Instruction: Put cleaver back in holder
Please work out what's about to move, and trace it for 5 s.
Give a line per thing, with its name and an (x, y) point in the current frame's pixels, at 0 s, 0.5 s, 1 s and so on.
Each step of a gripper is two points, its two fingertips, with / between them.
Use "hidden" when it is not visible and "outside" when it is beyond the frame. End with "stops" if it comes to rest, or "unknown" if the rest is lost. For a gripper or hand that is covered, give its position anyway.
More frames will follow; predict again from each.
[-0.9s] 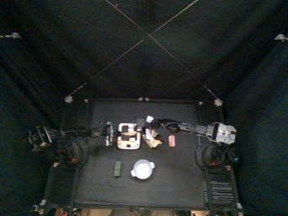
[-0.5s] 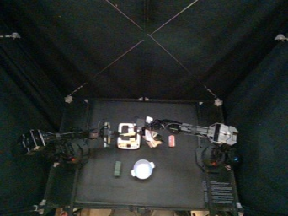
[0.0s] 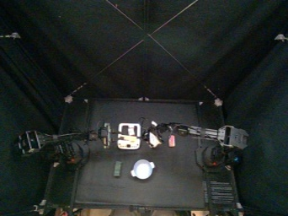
toy cleaver: (128, 138) (138, 137) (148, 136) (155, 138) (158, 142) (159, 145) (159, 147) (160, 148) (158, 147) (157, 145) (156, 144)
robot's left gripper: (123, 133)/(123, 141) (117, 127)/(118, 137) stops
robot's right gripper: (141, 140)/(141, 138) (148, 143)/(149, 141) (157, 142)/(158, 141) (164, 144)/(165, 144) (167, 148)/(169, 147) (166, 151)/(168, 150) (166, 152)/(168, 151) (166, 151)/(167, 150) (165, 152)/(166, 151) (163, 150)/(165, 149) (163, 149)/(164, 148)

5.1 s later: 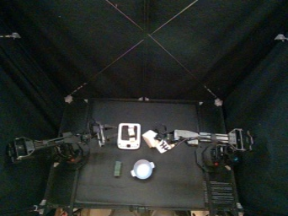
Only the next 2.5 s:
toy cleaver: (156, 144) (155, 142) (154, 141) (152, 140) (150, 138) (148, 137)
robot's right gripper: (162, 148)/(164, 147) (162, 146)/(163, 145) (161, 146)/(163, 145) (158, 144)/(160, 143) (156, 142)/(158, 141) (153, 140)/(156, 138)

